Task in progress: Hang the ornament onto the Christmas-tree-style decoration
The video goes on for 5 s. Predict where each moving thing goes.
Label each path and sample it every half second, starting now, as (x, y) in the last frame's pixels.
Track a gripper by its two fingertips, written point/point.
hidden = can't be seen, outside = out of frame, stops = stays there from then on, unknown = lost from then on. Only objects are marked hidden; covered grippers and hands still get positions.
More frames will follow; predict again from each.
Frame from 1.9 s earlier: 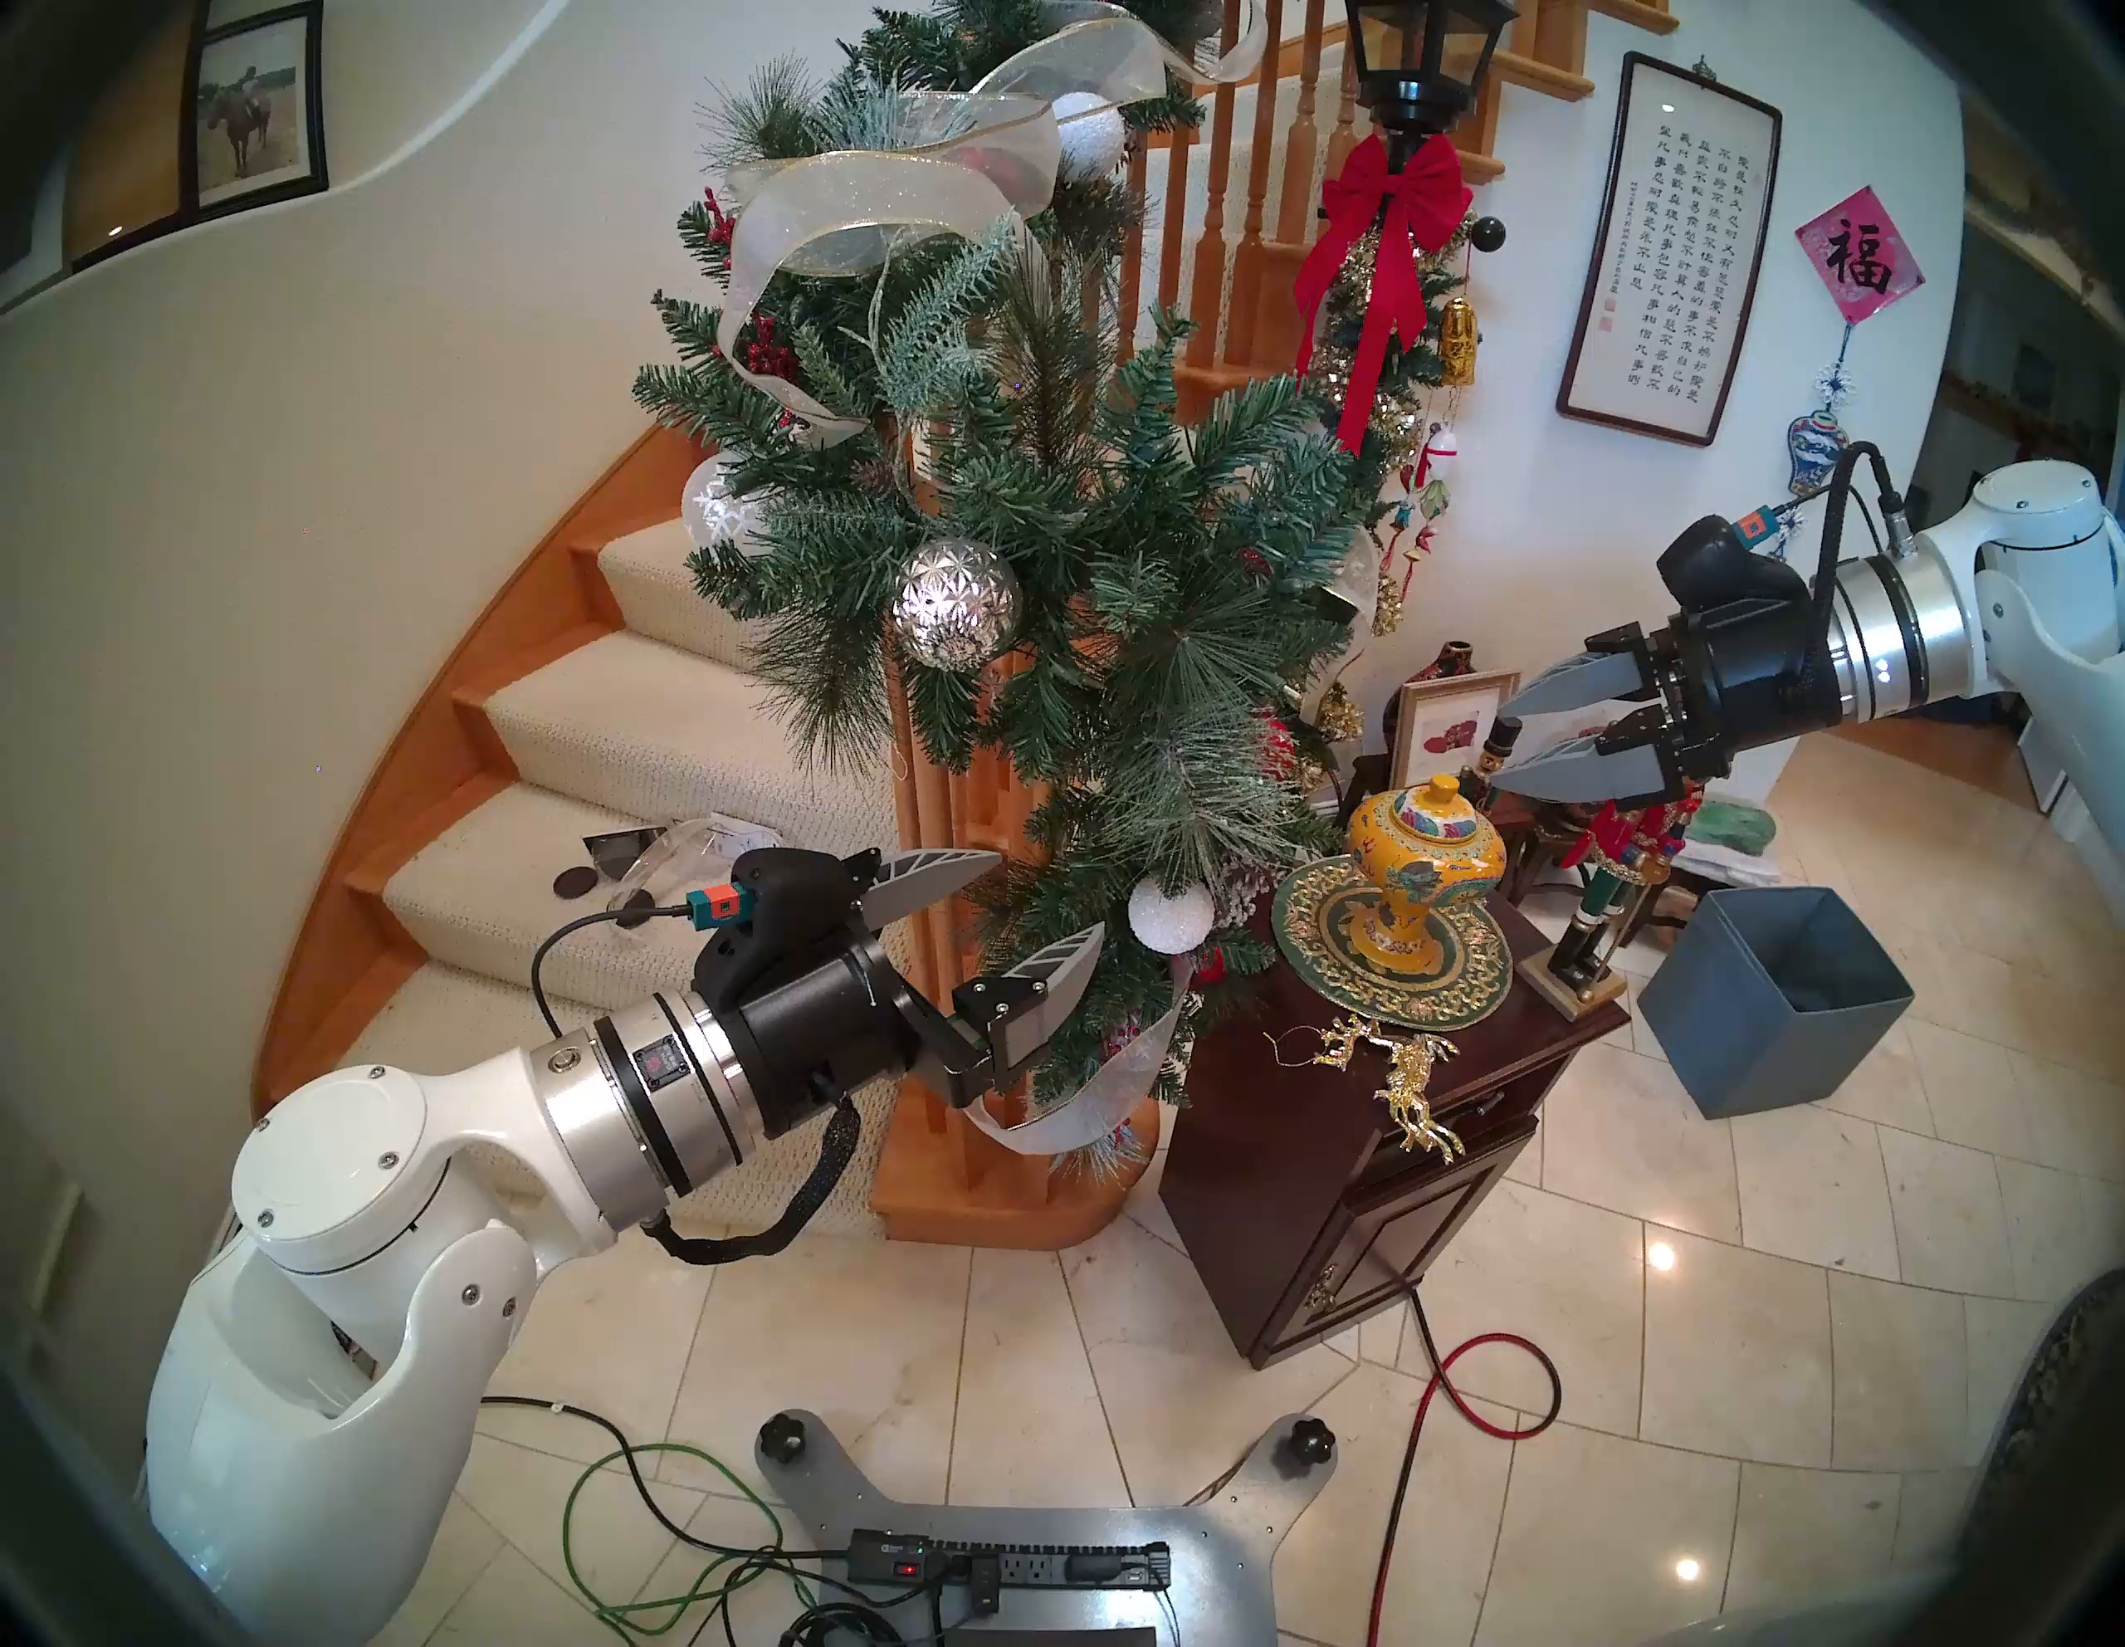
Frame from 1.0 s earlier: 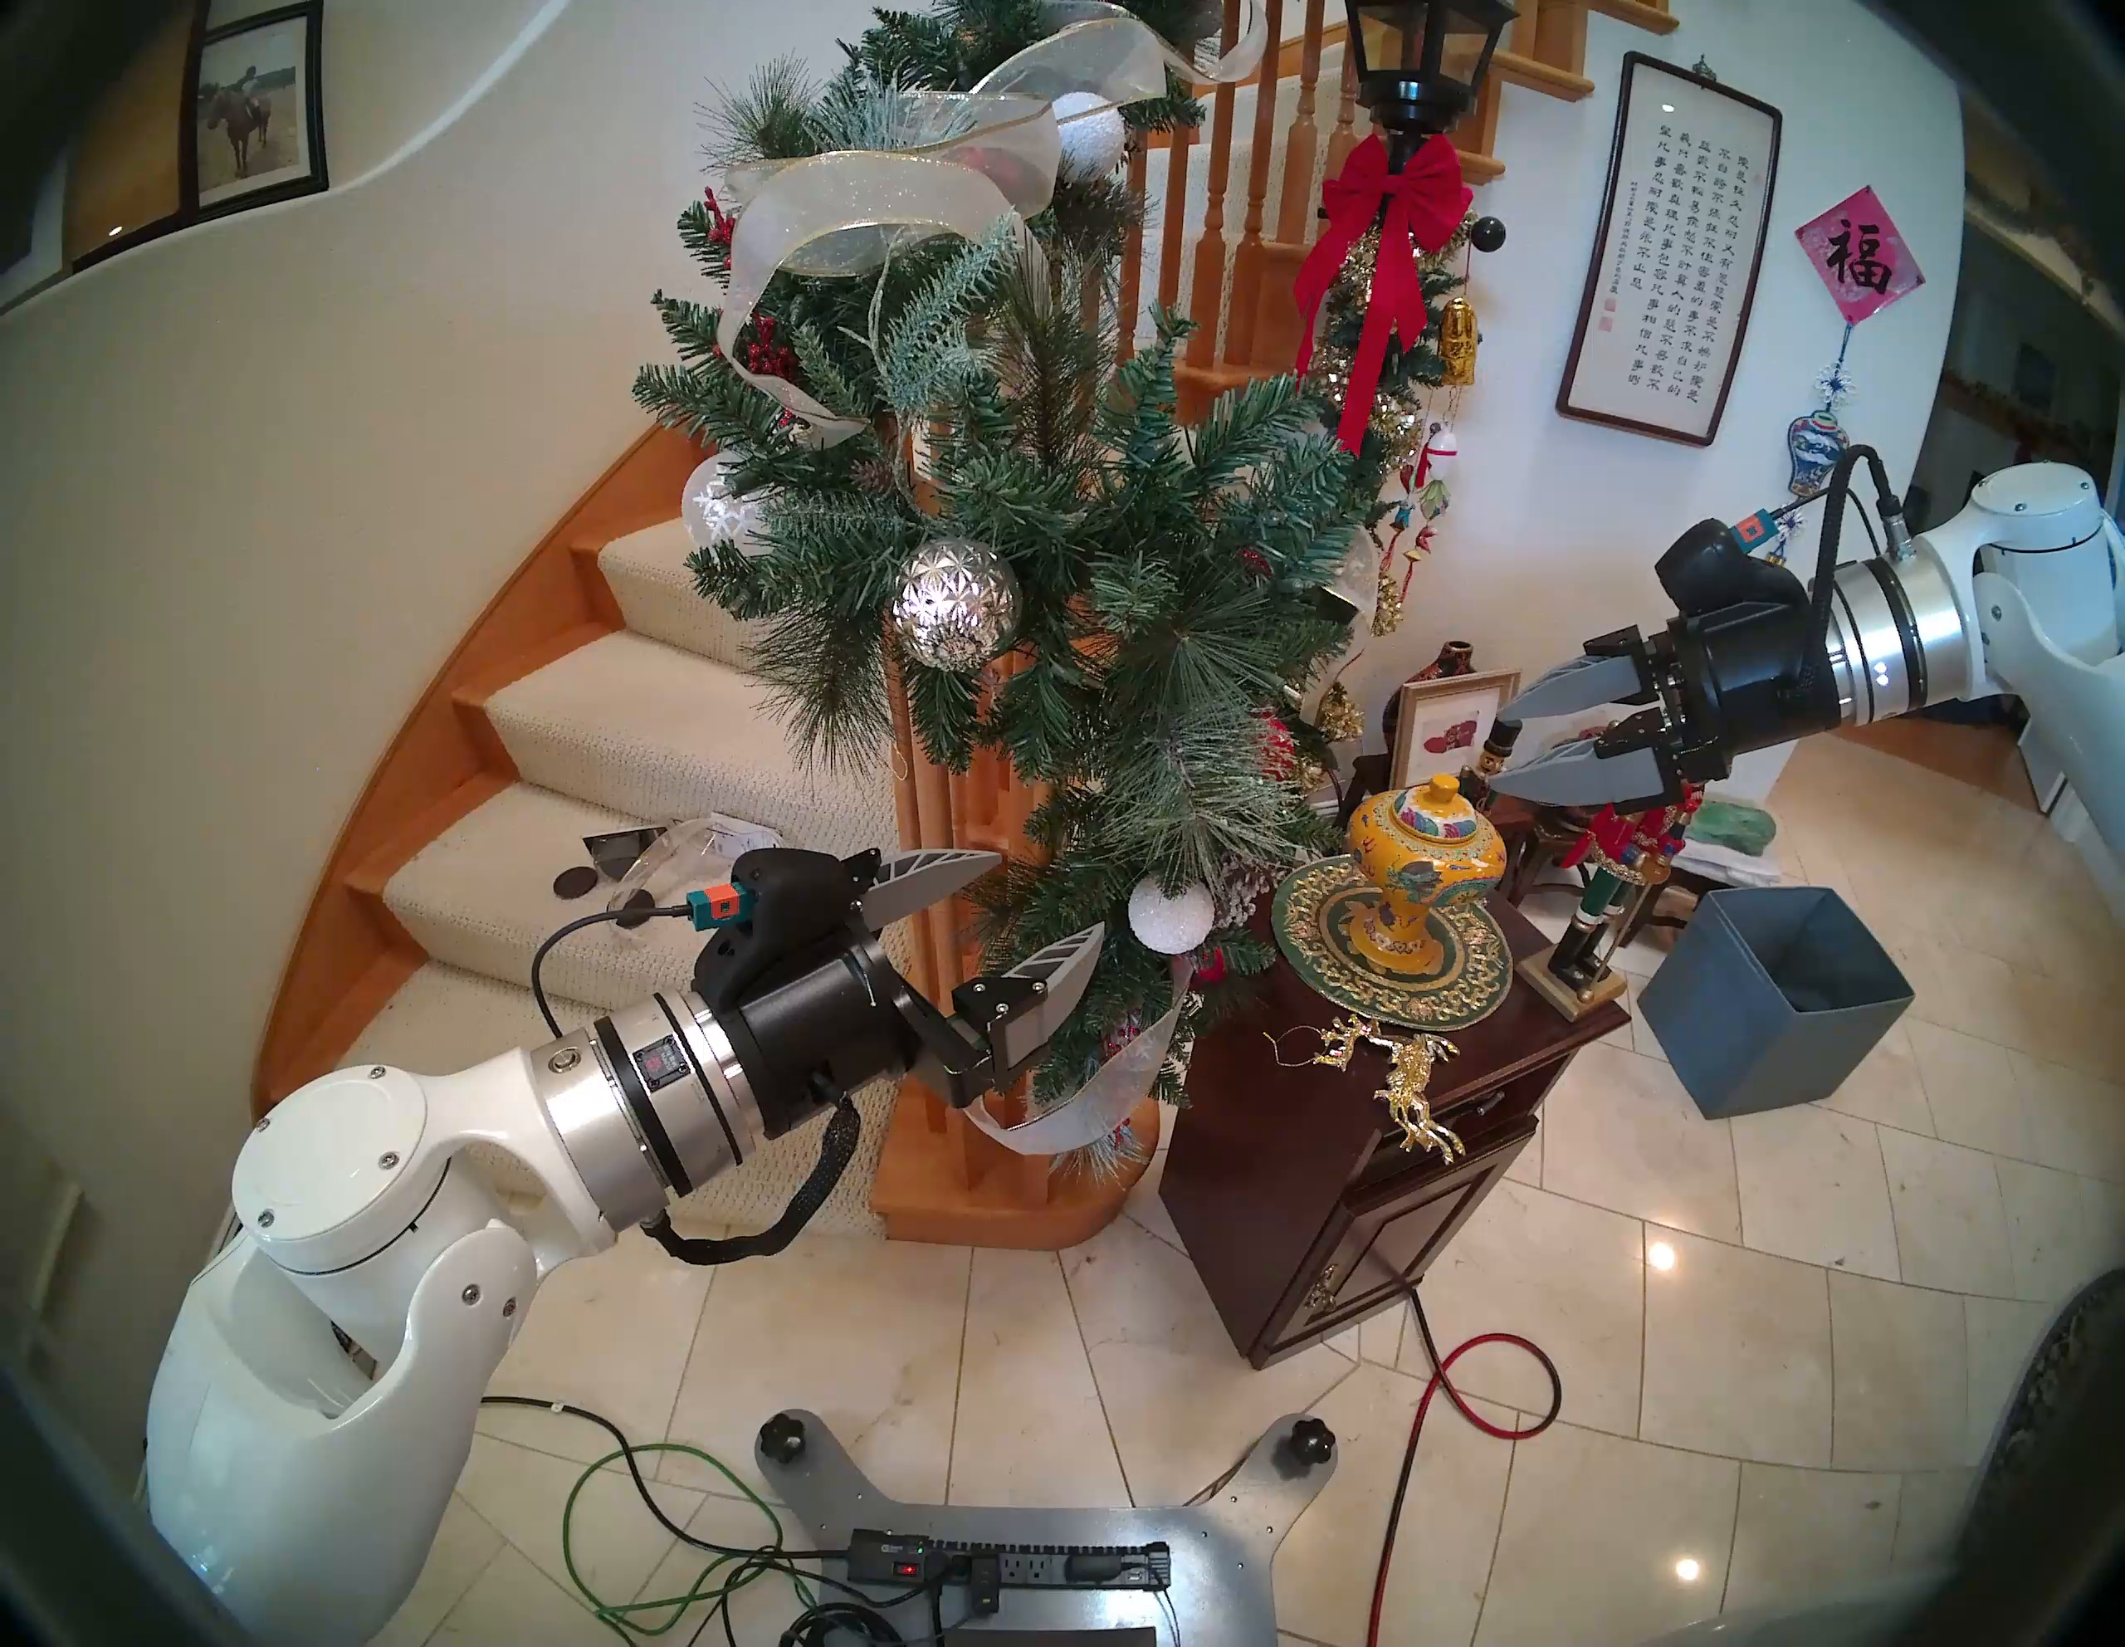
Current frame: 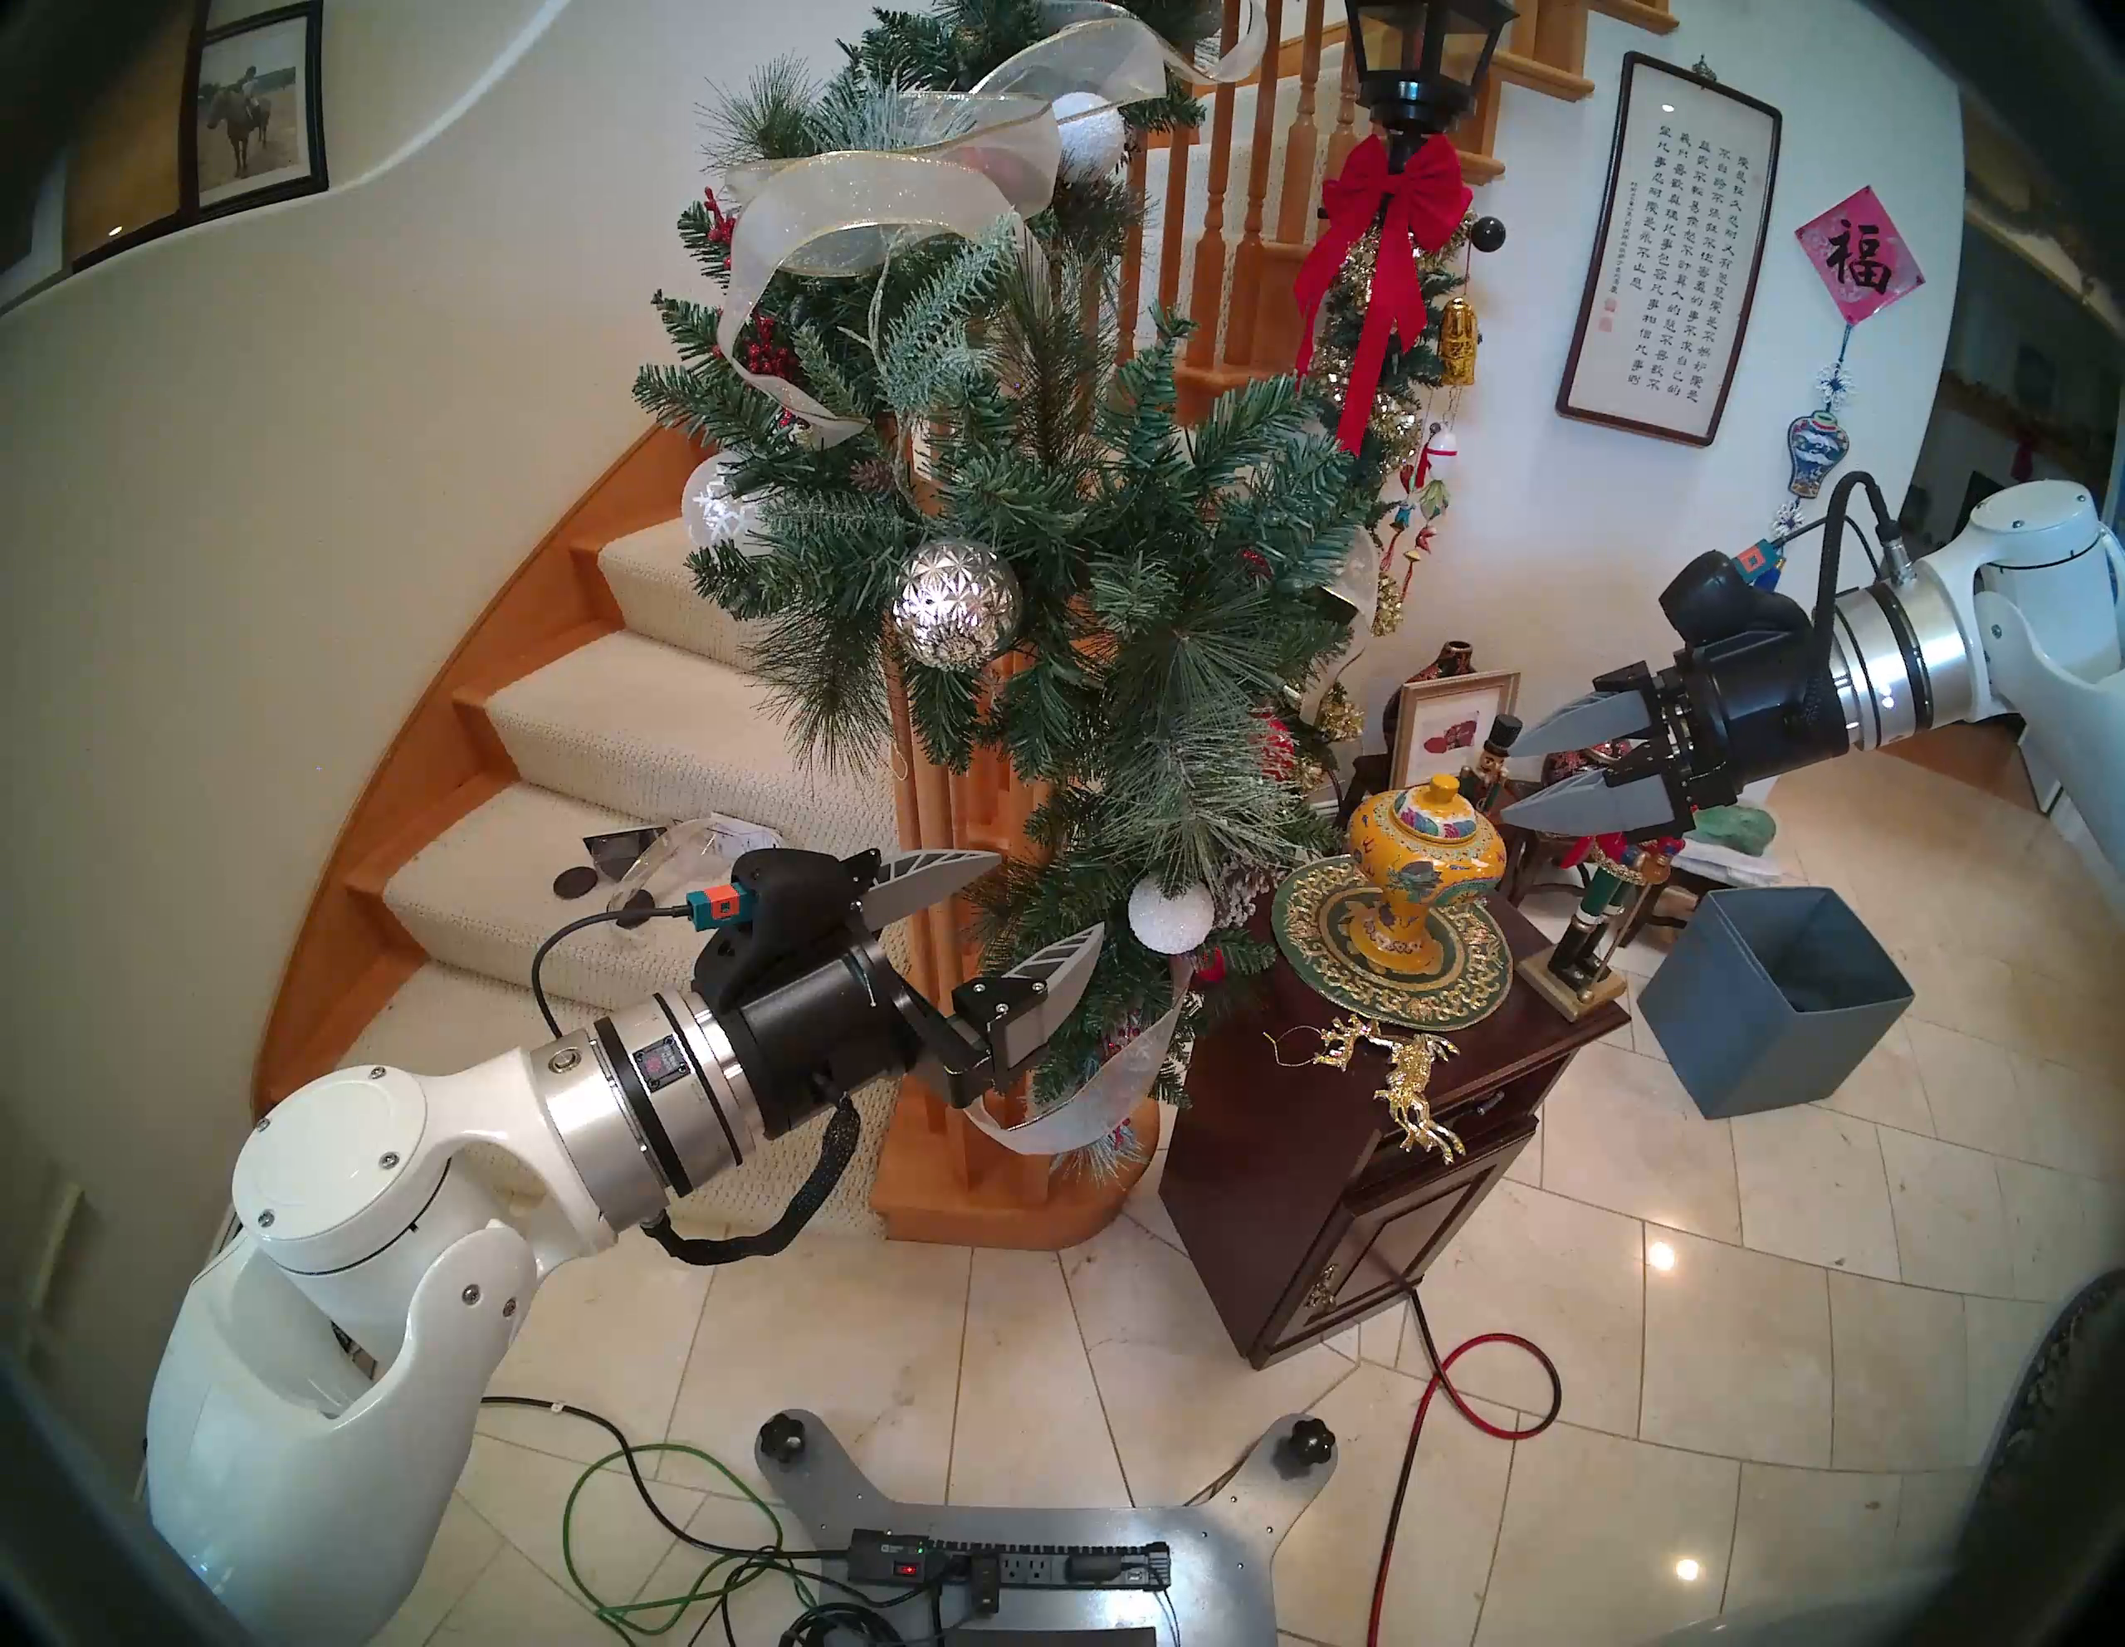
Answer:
robot's right gripper: (1584, 737)/(1587, 795) (1605, 767)/(1598, 818) (1591, 804)/(1582, 853) (1576, 836)/(1568, 884) (1572, 868)/(1564, 914) (1562, 917)/(1554, 963) (1551, 953)/(1547, 1000) (1540, 995)/(1542, 1045) (1542, 1026)/(1548, 1079) (1549, 1043)/(1556, 1096) (1535, 1020)/(1545, 1084)

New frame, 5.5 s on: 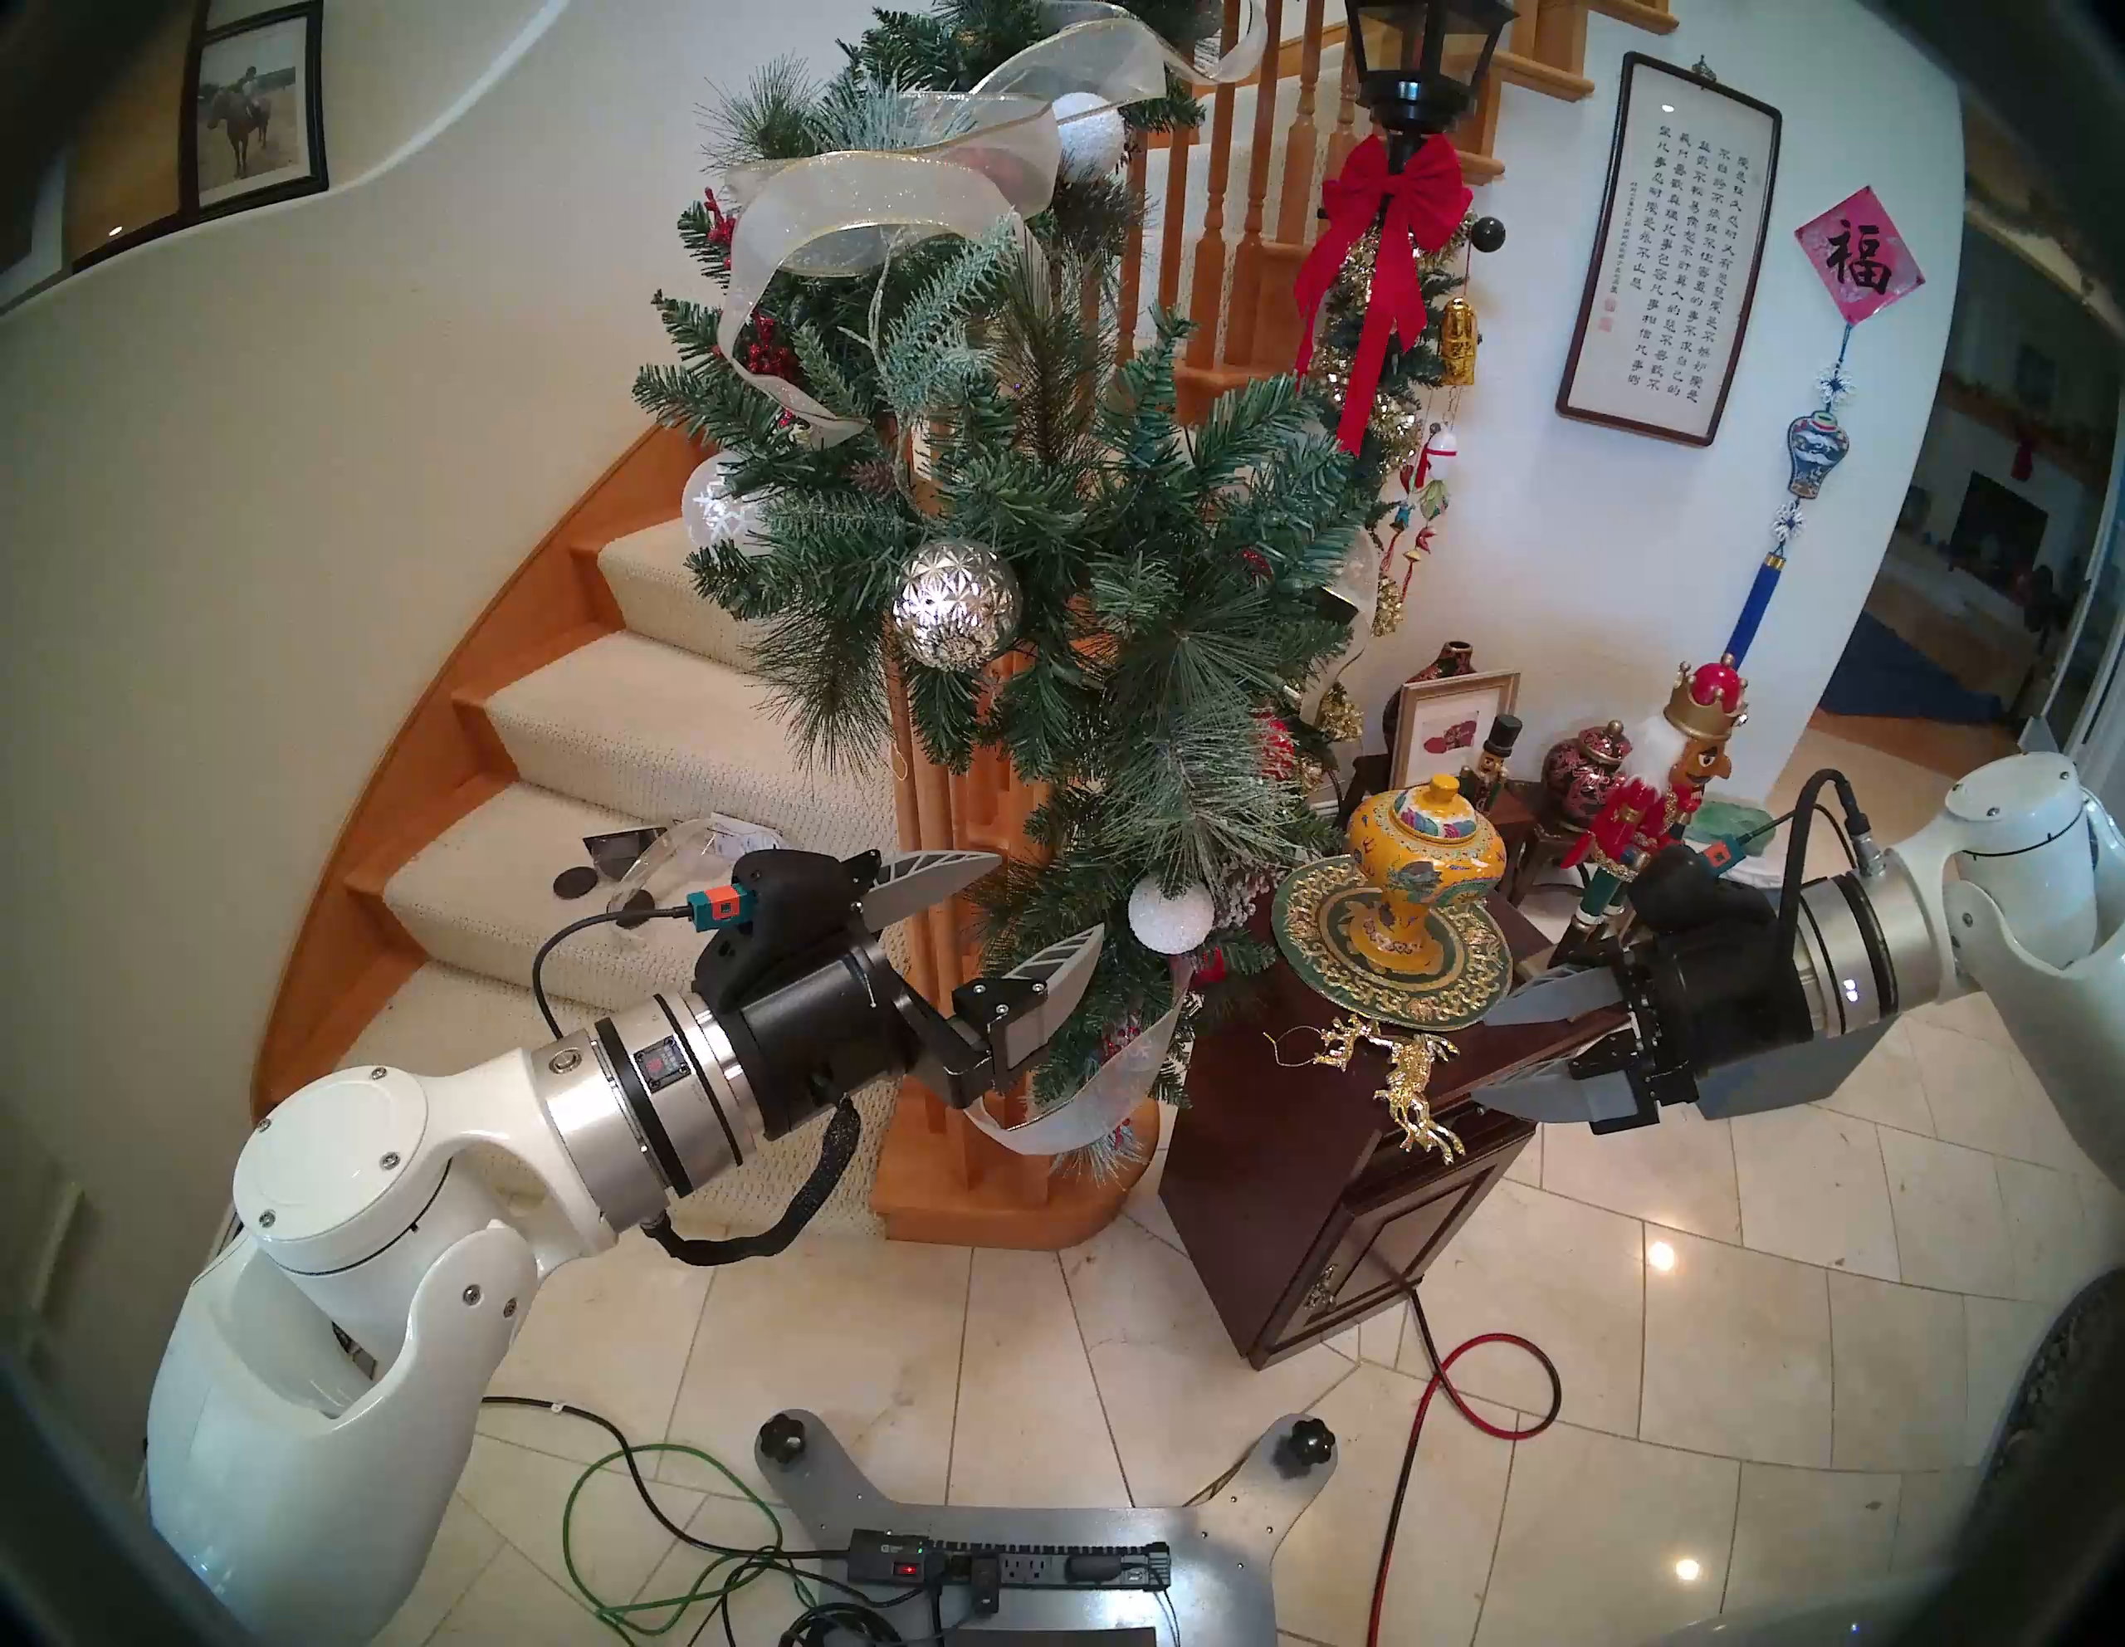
robot's right gripper: (1553, 1009)/(1553, 1078) (1570, 1034)/(1572, 1109) (1562, 1079)/(1579, 1157) (1557, 1099)/(1584, 1176) (1536, 1123)/(1562, 1201) (1516, 1127)/(1540, 1205) (1509, 1140)/(1530, 1216) (1520, 1130)/(1520, 1204) (1544, 1104)/(1523, 1176) (1554, 1126)/(1529, 1203) (1539, 1131)/(1512, 1208)

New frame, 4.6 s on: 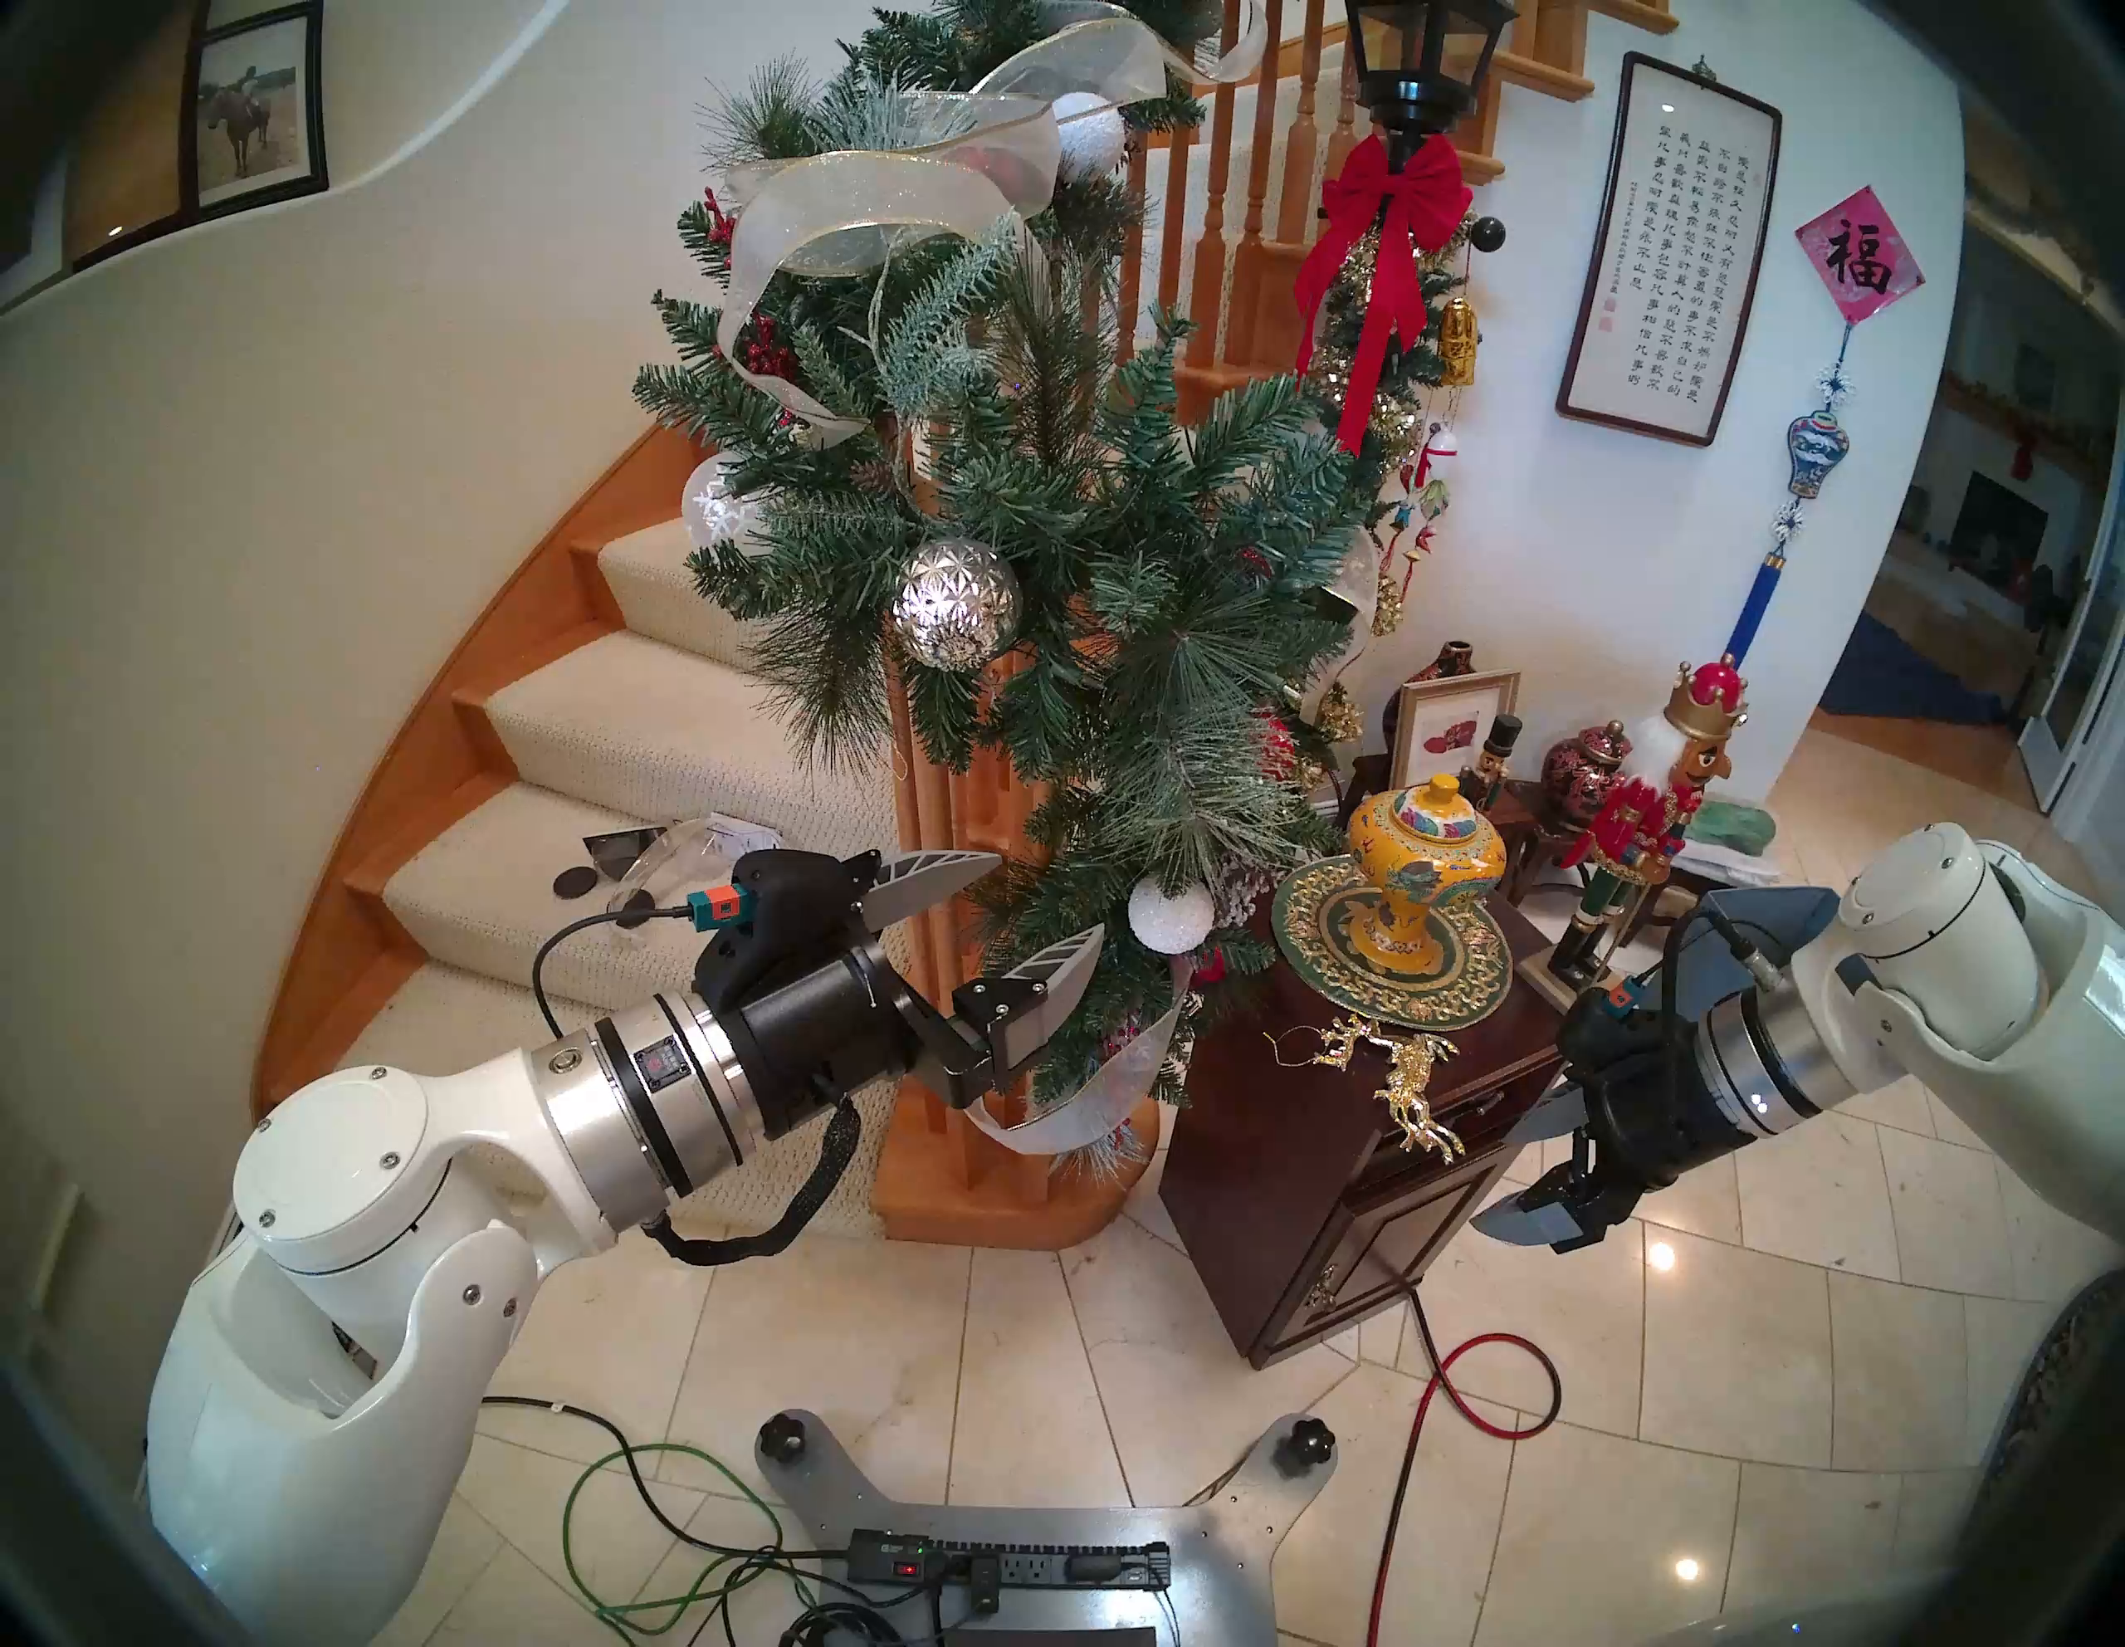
robot's right gripper: (1554, 1127)/(1528, 1204) (1533, 1131)/(1505, 1207) (1505, 1122)/(1474, 1196) (1504, 1114)/(1463, 1178) (1497, 1108)/(1453, 1167) (1507, 1092)/(1467, 1152) stops

